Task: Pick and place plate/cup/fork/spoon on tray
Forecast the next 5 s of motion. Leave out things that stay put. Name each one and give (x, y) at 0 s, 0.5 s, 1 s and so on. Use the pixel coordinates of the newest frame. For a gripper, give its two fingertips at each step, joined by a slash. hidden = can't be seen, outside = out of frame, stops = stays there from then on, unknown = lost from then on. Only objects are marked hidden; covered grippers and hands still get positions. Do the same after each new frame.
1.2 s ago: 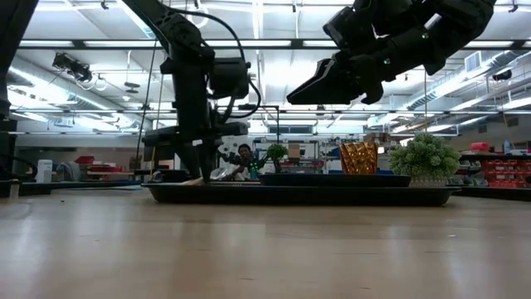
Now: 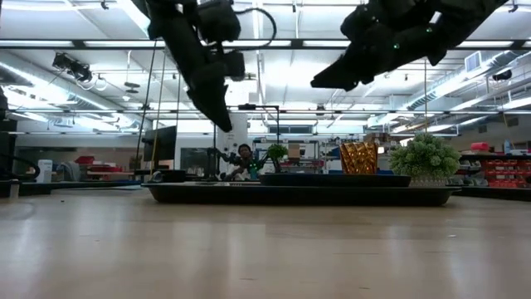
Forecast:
robot's left gripper: (227, 130)/(228, 129) (222, 77)/(220, 74) (218, 82)/(213, 78) (193, 88)/(188, 84) (176, 60)/(171, 54) (158, 58)/(153, 49) (152, 89)/(146, 83) (127, 87)/(119, 81) (109, 100)/(99, 93) stops
robot's right gripper: (313, 81)/(310, 85) (339, 68)/(336, 74) (371, 77)/(367, 85) (389, 78)/(384, 87) stops

